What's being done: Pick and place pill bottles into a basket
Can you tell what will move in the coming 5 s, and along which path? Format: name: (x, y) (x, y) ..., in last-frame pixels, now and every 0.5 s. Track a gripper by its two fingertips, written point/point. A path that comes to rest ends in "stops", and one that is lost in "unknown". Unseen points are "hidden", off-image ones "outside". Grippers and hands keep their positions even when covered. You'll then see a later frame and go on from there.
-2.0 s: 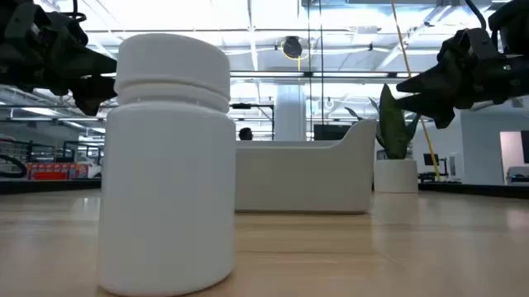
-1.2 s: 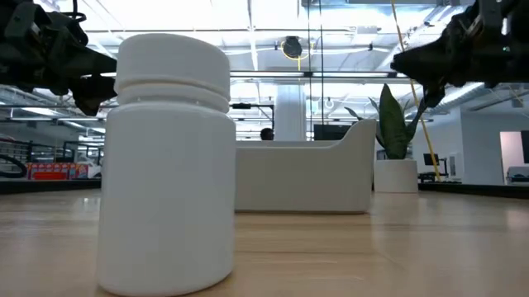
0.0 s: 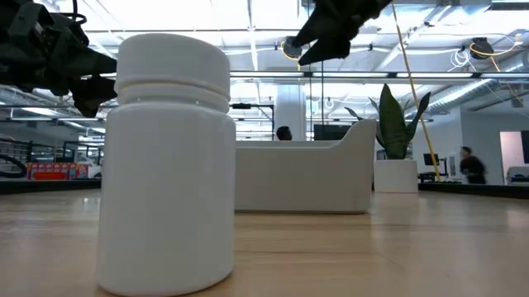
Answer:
white pill bottle: hidden hidden hidden hidden hidden hidden hidden (301, 108) (303, 32) (293, 37) (292, 66)
robot's right gripper: (291, 53)/(299, 69) (295, 111)/(304, 119) (295, 138)/(303, 142) (305, 156)/(312, 157) (302, 165)/(309, 165) (304, 166)/(310, 166) (305, 165)/(307, 165) (298, 110)/(301, 113) (305, 15)/(307, 25) (292, 19)/(295, 28) (287, 47)/(290, 54)

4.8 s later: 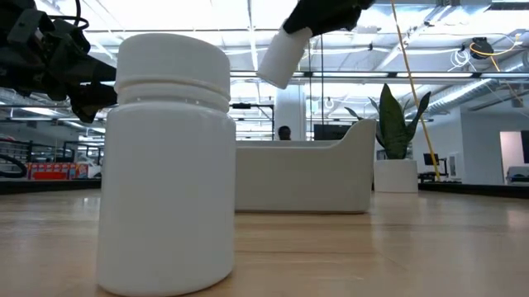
white pill bottle: (286, 54) (299, 93) (306, 152) (311, 169) stops
robot's left gripper: (135, 97)/(126, 78) (135, 98)/(127, 79) (135, 98)/(127, 79) (135, 98)/(127, 79) (135, 98)/(127, 79) (135, 98)/(127, 79) (136, 94)/(128, 74) (143, 59)/(140, 35) (179, 74)/(189, 53) (227, 112)/(246, 98) (224, 131)/(242, 124)
robot's right gripper: (283, 38)/(287, 46) (295, 85)/(299, 90) (296, 143)/(300, 143) (302, 160)/(307, 161) (304, 164)/(309, 165) (292, 140)/(302, 145) (287, 50)/(298, 59) (320, 8)/(331, 20) outside outside outside

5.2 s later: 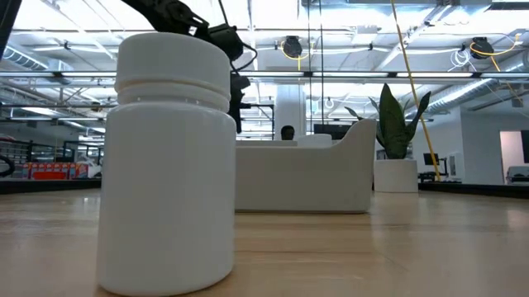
white pill bottle: hidden hidden hidden hidden hidden hidden hidden (231, 94) (244, 37) (246, 6) (246, 7)
robot's left gripper: (222, 139)/(239, 133) (219, 145)/(238, 139) (218, 160)/(237, 155) (219, 169)/(236, 166) (222, 168)/(235, 166) (225, 167)/(235, 165) (224, 160)/(232, 158) (229, 94)/(237, 85) (242, 34)/(246, 17) outside outside

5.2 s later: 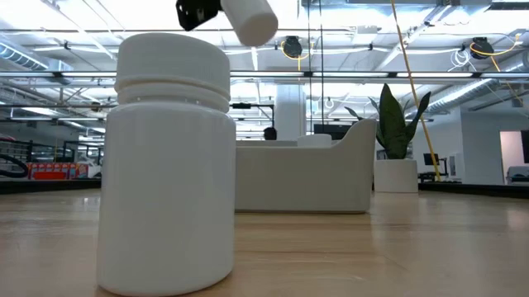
white pill bottle: (247, 12) (246, 83) hidden hidden hidden hidden hidden hidden hidden hidden hidden
robot's left gripper: (243, 11)/outside (246, 87)/(247, 66) (241, 133)/(241, 123) (244, 138)/(243, 135) (252, 141)/(260, 128) (241, 52)/(242, 29) (181, 21)/(173, 0) (172, 7)/outside (139, 28)/(127, 9) (135, 24)/(120, 2) (135, 28)/(121, 7)
robot's right gripper: outside outside outside outside outside outside outside/(305, 13) (267, 63)/(260, 71) (265, 98)/(253, 103) (284, 150)/(260, 145) (275, 166)/(250, 158)

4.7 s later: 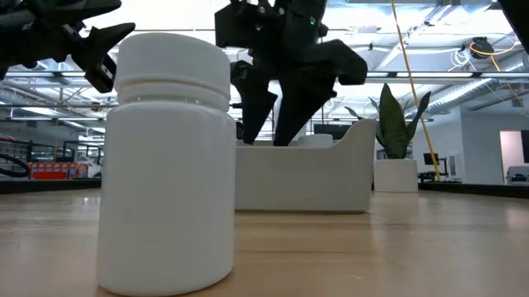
white pill bottle: (314, 171) (322, 171) hidden hidden (333, 172) stops
robot's left gripper: (135, 24)/(121, 3) (135, 28)/(121, 8) (135, 29)/(122, 9) (135, 27)/(122, 7) (135, 27)/(122, 7) (135, 27)/(122, 8) (135, 29)/(122, 9) (135, 29)/(122, 9) (135, 29)/(122, 9) (135, 30)/(122, 10) (138, 37)/(126, 19)
robot's right gripper: (277, 155)/(253, 148) (277, 171)/(253, 162) (286, 181)/(260, 172) (288, 194)/(262, 184) (281, 191)/(268, 186) (271, 189)/(260, 184) (268, 188)/(258, 183) (261, 195)/(249, 189) (266, 206)/(256, 201) (239, 173)/(234, 170) (217, 71)/(216, 76)

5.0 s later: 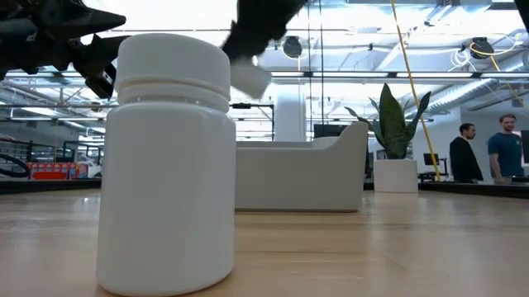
white pill bottle: (241, 74) (210, 21) (194, 0) (194, 0) (199, 0) (197, 2) (197, 8) (197, 13) (197, 15) (196, 17) (198, 21)
robot's left gripper: (138, 37)/(126, 19) (146, 62)/(135, 41) (168, 62)/(154, 36) (195, 29)/outside (209, 33)/(203, 2) (217, 21)/outside (217, 29)/(214, 8) (216, 36)/(213, 16) (216, 40)/(213, 20) (216, 44)/(213, 24) (217, 47)/(214, 27)
robot's right gripper: (217, 71)/(216, 76) outside outside outside outside outside outside outside outside outside outside/(227, 14)

